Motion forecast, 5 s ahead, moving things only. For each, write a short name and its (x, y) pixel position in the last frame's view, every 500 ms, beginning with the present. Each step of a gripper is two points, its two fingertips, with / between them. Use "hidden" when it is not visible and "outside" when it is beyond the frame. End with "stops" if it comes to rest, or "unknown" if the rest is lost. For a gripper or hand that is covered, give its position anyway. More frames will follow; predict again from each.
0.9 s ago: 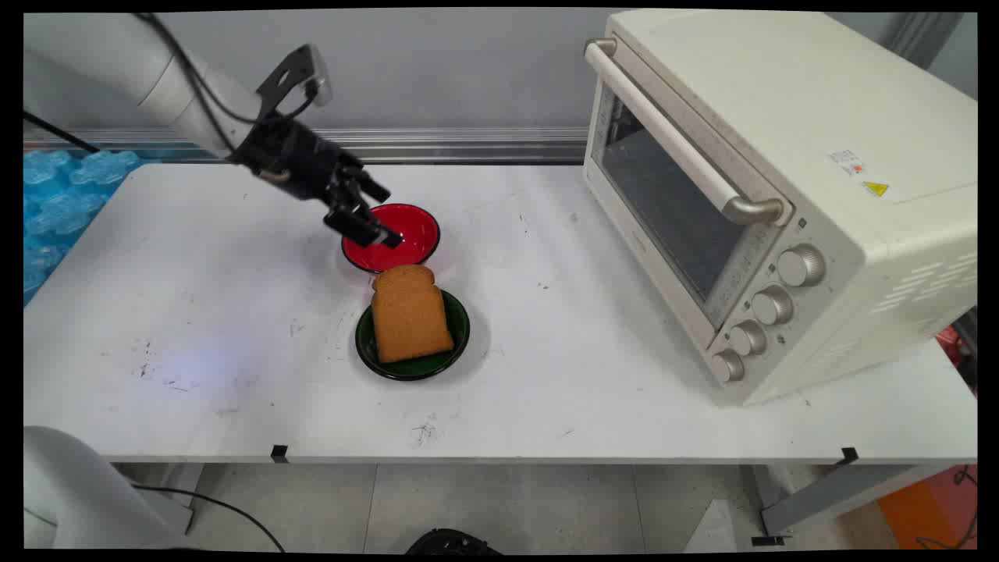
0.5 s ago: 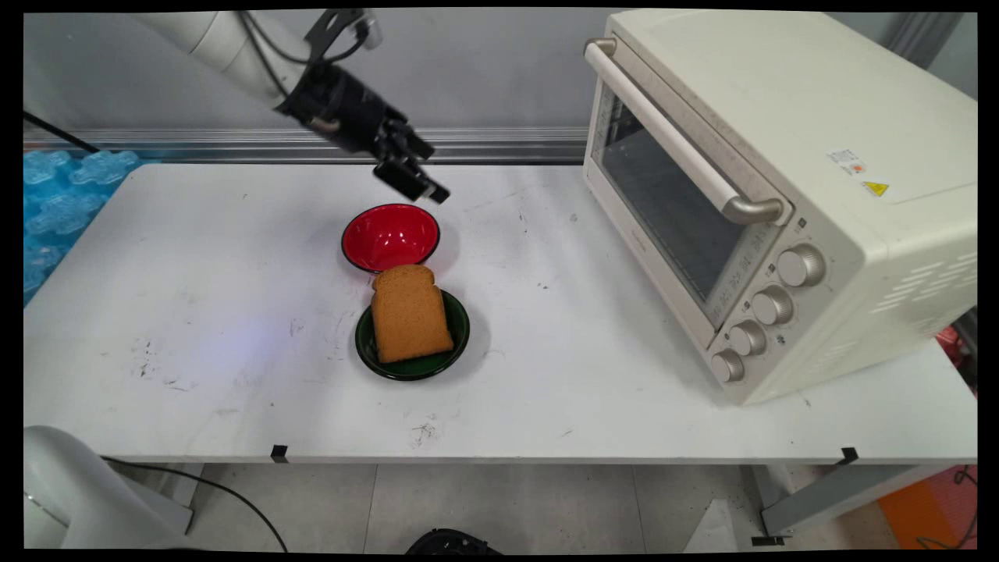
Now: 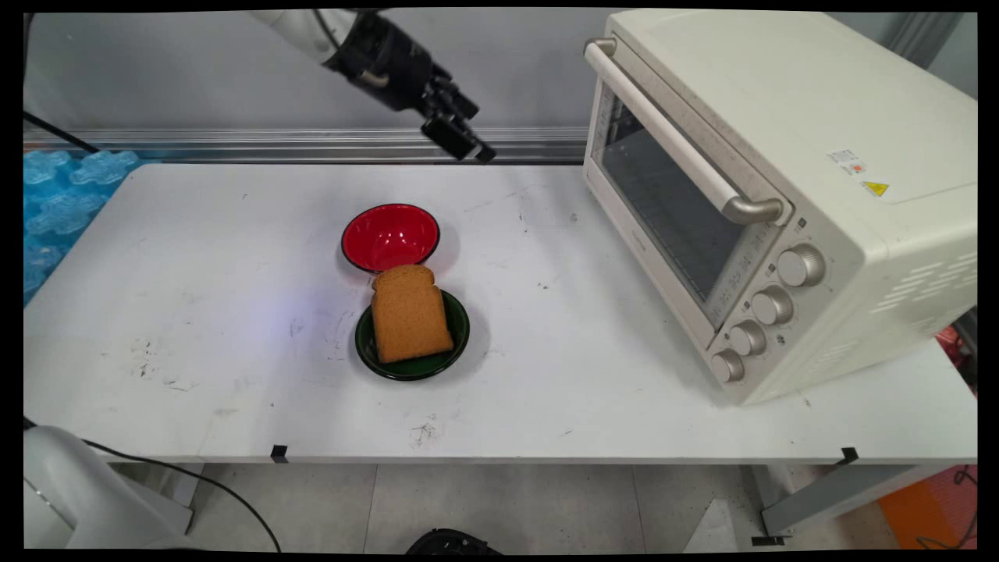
robot gripper: (490, 156)/(475, 112) (532, 117)/(524, 96) (572, 74)/(565, 64) (604, 56)/(598, 48) (632, 50)/(626, 43) (647, 66)/(641, 58) (661, 82)/(655, 72) (669, 96)/(663, 87) (670, 109)/(664, 99) (667, 120)/(661, 110) (649, 138)/(643, 128)

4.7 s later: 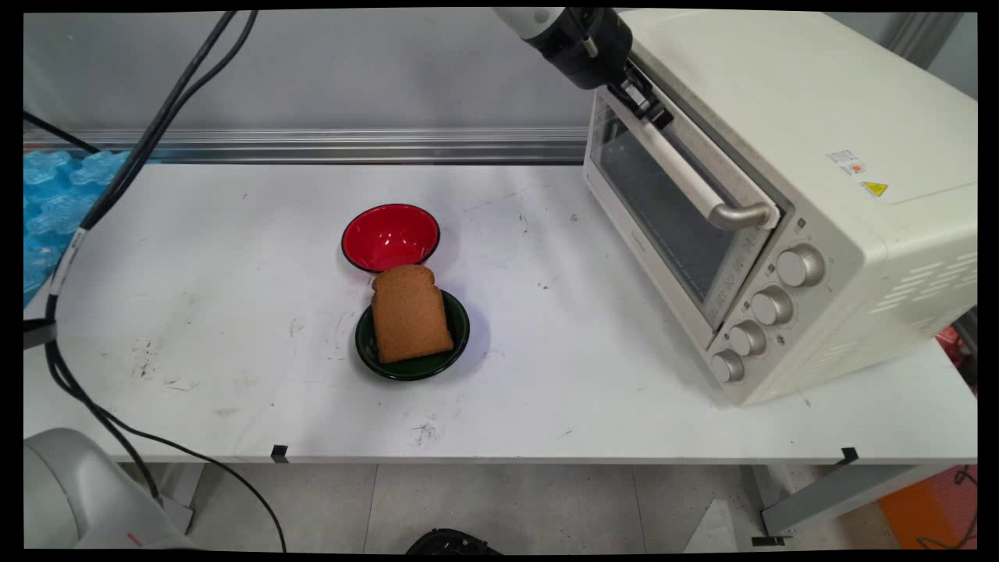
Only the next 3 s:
toaster oven glass door: (668, 201) (652, 205) (637, 209) (620, 217) (603, 228) (589, 243) (579, 256)
robot gripper: (667, 123)/(660, 114) (641, 145)/(634, 135) (615, 166)/(608, 156) (588, 187)/(582, 177) (561, 208)/(555, 198) (534, 233)/(528, 223) (509, 254)/(504, 244)

